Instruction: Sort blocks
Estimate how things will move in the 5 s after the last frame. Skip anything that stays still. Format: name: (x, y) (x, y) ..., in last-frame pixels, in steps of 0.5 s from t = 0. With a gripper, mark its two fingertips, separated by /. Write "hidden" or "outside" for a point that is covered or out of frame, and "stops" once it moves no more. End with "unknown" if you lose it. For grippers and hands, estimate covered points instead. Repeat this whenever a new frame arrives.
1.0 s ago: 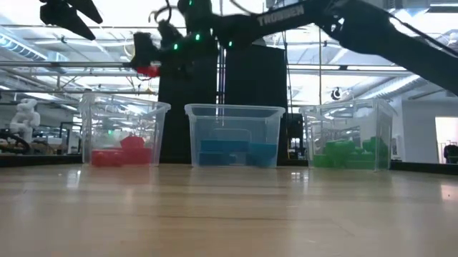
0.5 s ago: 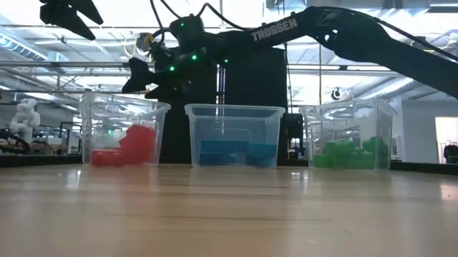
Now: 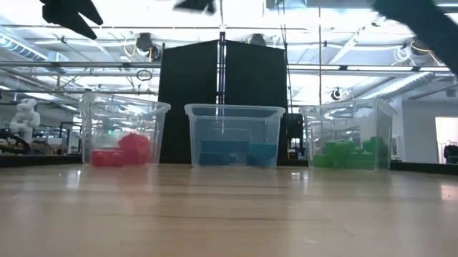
robot's left gripper: (95, 38)/(102, 25) (109, 26)/(117, 10) outside outside outside outside (95, 38)/(61, 1) (111, 64)/(84, 37) (114, 74)/(90, 49) stops
robot's right gripper: (153, 3)/(170, 15) outside outside outside outside outside/(368, 9) outside/(363, 34) (419, 23)/(369, 59) (405, 37)/(364, 68) stops

